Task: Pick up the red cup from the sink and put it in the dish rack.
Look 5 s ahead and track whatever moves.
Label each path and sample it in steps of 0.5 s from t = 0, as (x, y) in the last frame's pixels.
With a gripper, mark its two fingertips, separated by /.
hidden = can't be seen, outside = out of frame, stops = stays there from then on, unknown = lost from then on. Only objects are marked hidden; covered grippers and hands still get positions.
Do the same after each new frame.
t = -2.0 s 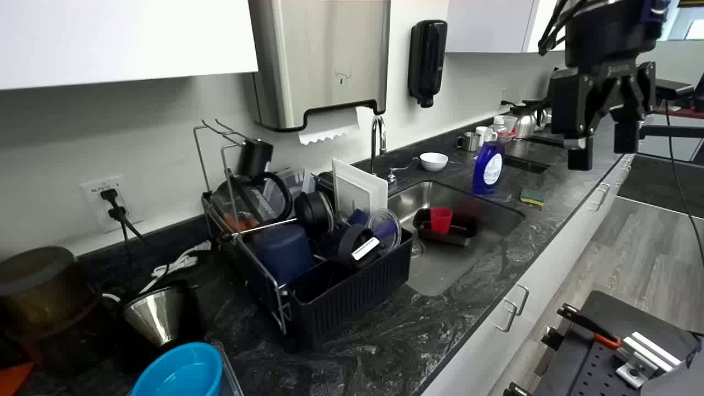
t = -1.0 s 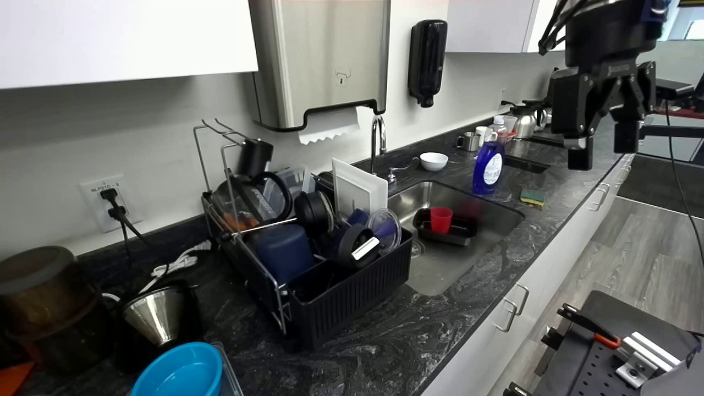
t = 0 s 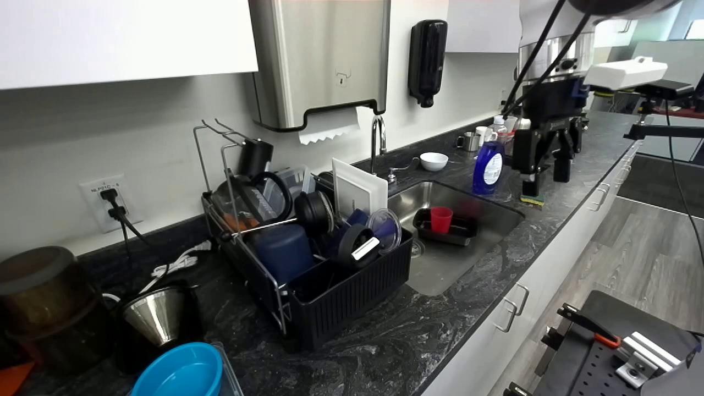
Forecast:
gripper: (559, 180)/(532, 194) (528, 191)/(504, 202) (508, 186)/(484, 197) (508, 186)/(484, 197) (495, 200)/(474, 212) (473, 210)/(455, 222) (464, 205)/(447, 217) (454, 200)/(438, 211) (453, 200)/(437, 211) (455, 205)/(439, 216) (452, 213)/(437, 224)

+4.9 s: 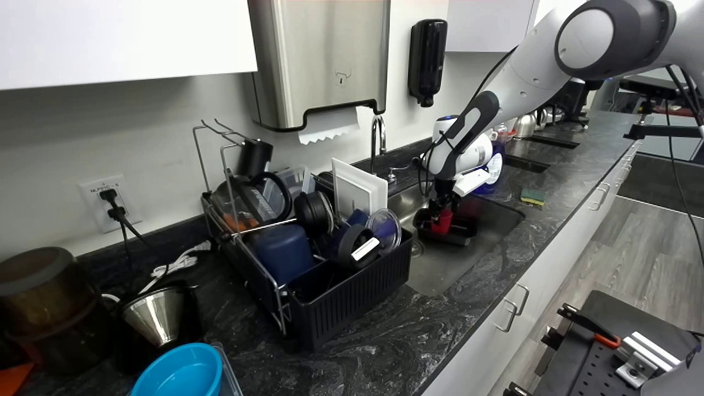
red cup: (441, 220) (441, 220) (441, 220) (441, 220) (438, 220) (434, 214) (431, 203) (442, 200) (458, 198) (459, 197) (465, 179)
gripper: (453, 213)/(438, 224) (445, 213)/(431, 224) (440, 213)/(427, 225) (436, 217)/(428, 225) (433, 222)/(431, 224) (430, 218)/(429, 218) (426, 206)/(425, 206) (436, 203)/(435, 204) (451, 201)/(451, 202) (452, 202)/(451, 202) (454, 185)/(453, 185)

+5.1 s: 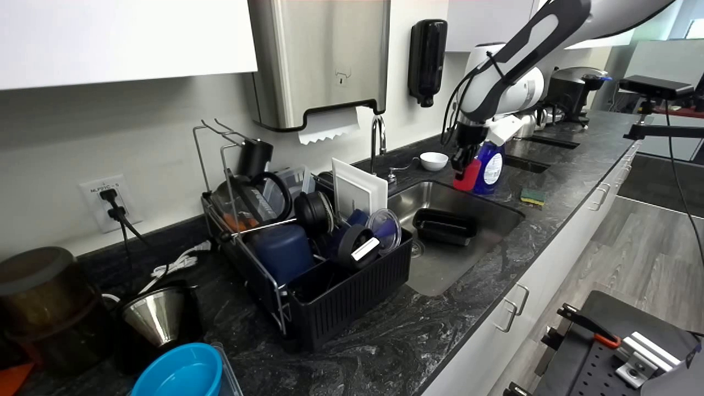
red cup: (466, 174) (476, 169) (466, 180) (452, 174) (440, 173) (431, 167) (423, 155) (413, 143) (402, 132) (398, 128) (397, 128)
gripper: (460, 178)/(459, 178) (472, 173)/(471, 174) (462, 185)/(462, 186) (450, 178)/(450, 179) (440, 178)/(440, 179) (434, 178)/(434, 178) (426, 168)/(426, 168) (416, 147)/(416, 148) (404, 138)/(404, 138) (398, 133)/(399, 134) (398, 133)/(399, 134)

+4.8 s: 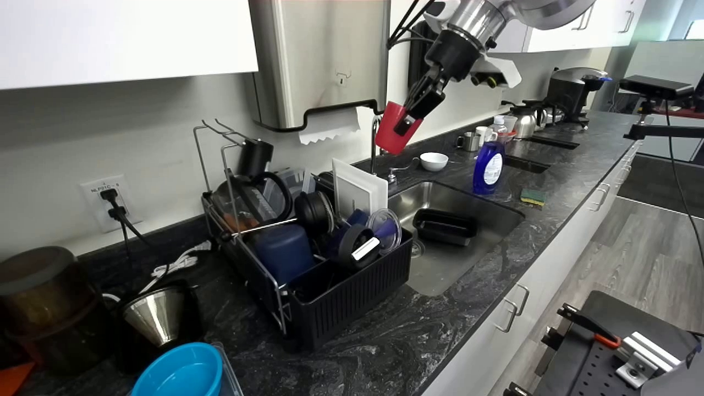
red cup: (397, 128) (396, 127) (384, 123) (356, 132) (328, 141) (319, 150) (322, 159) (323, 172) (324, 186) (325, 201) (325, 205)
gripper: (398, 133)/(399, 134) (398, 133)/(399, 134) (385, 129)/(386, 130) (355, 124)/(355, 124) (325, 147)/(326, 148) (315, 158)/(315, 159) (322, 166)/(323, 167) (329, 179)/(330, 180) (330, 190)/(331, 190) (330, 207)/(331, 208) (333, 217)/(334, 218)

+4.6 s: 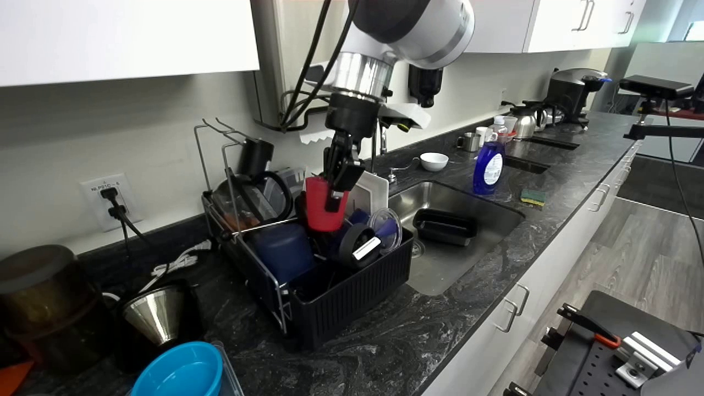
red cup: (326, 204) (325, 206) (324, 208) (324, 210) (327, 214) stops
gripper: (330, 211)/(331, 211) (333, 218)/(334, 219) (327, 218)/(328, 219) (327, 218)/(328, 219) (330, 221)/(336, 229) (330, 214)/(346, 233) (321, 189)/(342, 213) (319, 168)/(339, 194) (330, 135)/(339, 159) (352, 117)/(353, 138) (379, 106)/(372, 122)

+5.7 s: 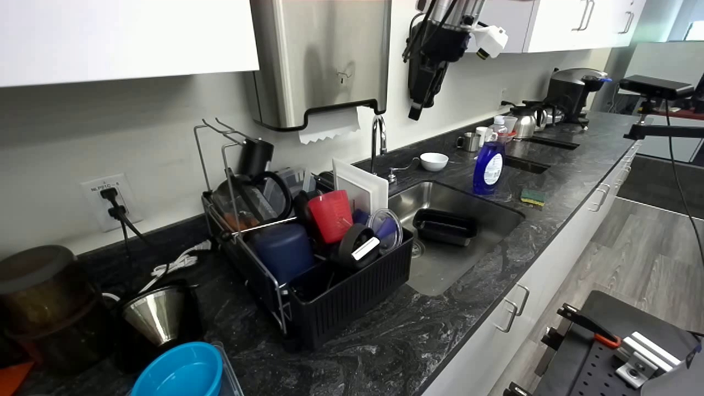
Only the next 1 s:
gripper: (424, 105)/(413, 118) (453, 108)/(442, 121) (470, 128)/(459, 139)

